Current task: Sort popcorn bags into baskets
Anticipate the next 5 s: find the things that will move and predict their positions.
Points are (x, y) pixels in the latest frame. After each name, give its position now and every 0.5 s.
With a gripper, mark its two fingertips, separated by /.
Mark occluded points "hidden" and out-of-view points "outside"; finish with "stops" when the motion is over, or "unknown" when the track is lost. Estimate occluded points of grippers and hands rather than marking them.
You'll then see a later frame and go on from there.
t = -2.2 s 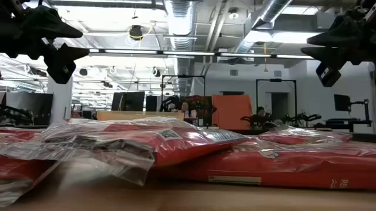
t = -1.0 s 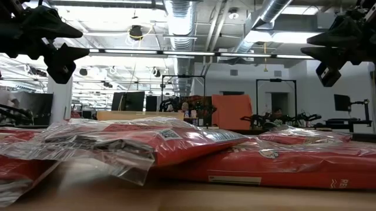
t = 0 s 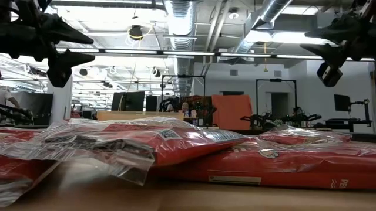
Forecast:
red popcorn bag: (304, 135) (304, 135) (304, 135) (304, 135) (304, 135) (304, 135) (303, 135) (291, 130) (245, 101) (197, 96) (149, 91)
robot's left gripper: (94, 55)/(91, 41) (96, 64)/(97, 51) (97, 38)/(97, 24) (109, 14)/outside (116, 20)/outside (117, 27)/outside (115, 32)/(119, 3) (113, 37)/(119, 9) (111, 39)/(118, 12) (108, 40)/(117, 16) (98, 36)/(107, 13)
robot's right gripper: (304, 37)/(299, 48) (294, 45)/(292, 55) (297, 11)/(295, 21) (299, 68)/(313, 80) (297, 112)/(316, 115) (292, 132)/(312, 138) (297, 140)/(309, 145) (293, 137)/(293, 137) (250, 87)/(250, 88) (198, 65)/(199, 66) (155, 80)/(155, 81)

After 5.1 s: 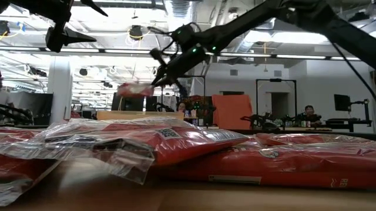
robot's left gripper: (98, 36)/(107, 13) (98, 37)/(107, 14) (97, 38)/(107, 15) (90, 50)/(103, 31) (85, 83)/(93, 77) (85, 93)/(85, 93) (91, 105)/(91, 105) (89, 103)/(89, 103) (87, 109)/(87, 109) (120, 63)/(120, 63) (153, 92)/(153, 92)
robot's right gripper: (148, 86)/(149, 87) (146, 95)/(149, 98) (156, 96)/(161, 101) (164, 106)/(164, 106) (168, 96)/(168, 96) (171, 96)/(171, 96) (172, 88)/(172, 88) (169, 90)/(169, 90) (165, 106)/(165, 106) (172, 79)/(172, 79) (195, 87)/(195, 87)

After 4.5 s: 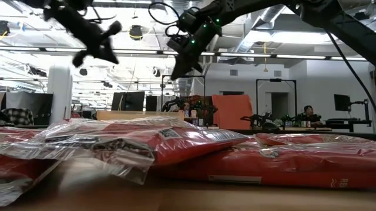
robot's left gripper: (120, 63)/(120, 63) (153, 92)/(153, 92) (154, 115)/(154, 115) (140, 120)/(140, 120) (163, 104)/(163, 104) (161, 126)/(161, 126) (140, 128)/(140, 128) (141, 107)/(141, 107) (136, 43)/(136, 43) (124, 28)/(132, 19) (127, 36)/(138, 23)
robot's right gripper: (172, 79)/(172, 79) (195, 87)/(195, 87) (205, 82)/(205, 82) (205, 81)/(206, 81) (206, 81)/(206, 81) (208, 82)/(209, 82) (209, 83)/(209, 83) (208, 82)/(209, 82) (231, 58)/(232, 60) (311, 61)/(319, 72) (308, 118)/(343, 135)

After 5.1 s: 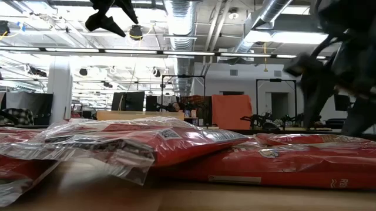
red popcorn bag: (310, 141) (309, 139) (262, 124) (202, 86) (178, 99) (169, 110) hidden hidden hidden hidden hidden
robot's left gripper: (127, 36)/(138, 24) (127, 36)/(138, 24) (124, 38)/(135, 26) (124, 38)/(135, 27) (123, 39)/(135, 27) (123, 39)/(135, 27) (116, 43)/(127, 33) (82, 72)/(97, 60) (51, 94)/(82, 79) (40, 140)/(78, 128) (74, 142)/(83, 139)
robot's right gripper: (305, 129)/(340, 145) (303, 149)/(313, 154) (276, 114)/(276, 114) (213, 78)/(213, 79) (171, 87)/(172, 87) (173, 104)/(176, 105) (175, 91)/(184, 96) (203, 43)/(209, 47) (222, 42)/(228, 47) (223, 43)/(228, 47) (225, 44)/(230, 48)

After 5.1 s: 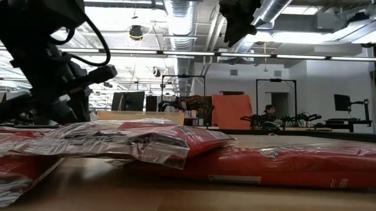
red popcorn bag: (99, 129) (133, 70) (146, 44) (152, 43) (157, 41) (160, 35) (162, 32) (160, 41) (144, 71) (129, 96) (131, 106)
robot's left gripper: (83, 138)/(85, 137) (127, 66)/(127, 66) (138, 37)/(138, 36) (151, 37)/(151, 36) (150, 37)/(151, 36) (154, 32)/(154, 32) (157, 27)/(157, 26) (140, 35)/(148, 25) (113, 28)/(123, 14) stops
robot's right gripper: (224, 43)/(229, 47) (205, 19)/(206, 30) (183, 12)/(185, 32) (162, 26)/(166, 46) (173, 31)/(178, 50) (167, 24)/(171, 43) (167, 29)/(169, 36) (169, 36)/(169, 36) (153, 64)/(153, 64) (136, 88)/(137, 90) (137, 98)/(139, 100)

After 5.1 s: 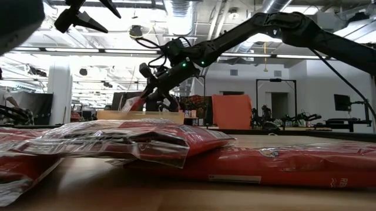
robot's left gripper: (111, 30)/(122, 16) (111, 30)/(122, 16) (111, 31)/(122, 17) (106, 39)/(116, 25) (73, 93)/(87, 88) (49, 127)/(63, 124) (38, 144)/(52, 138) (52, 143)/(53, 143) (113, 109)/(113, 109) (120, 94)/(126, 84) (104, 147)/(113, 140)
robot's right gripper: (137, 99)/(140, 102) (138, 101)/(146, 109) (139, 106)/(147, 111) (147, 100)/(153, 104) (181, 47)/(184, 52) (201, 13)/(203, 25) (202, 10)/(203, 22) (208, 12)/(209, 23) outside/(218, 12) outside outside

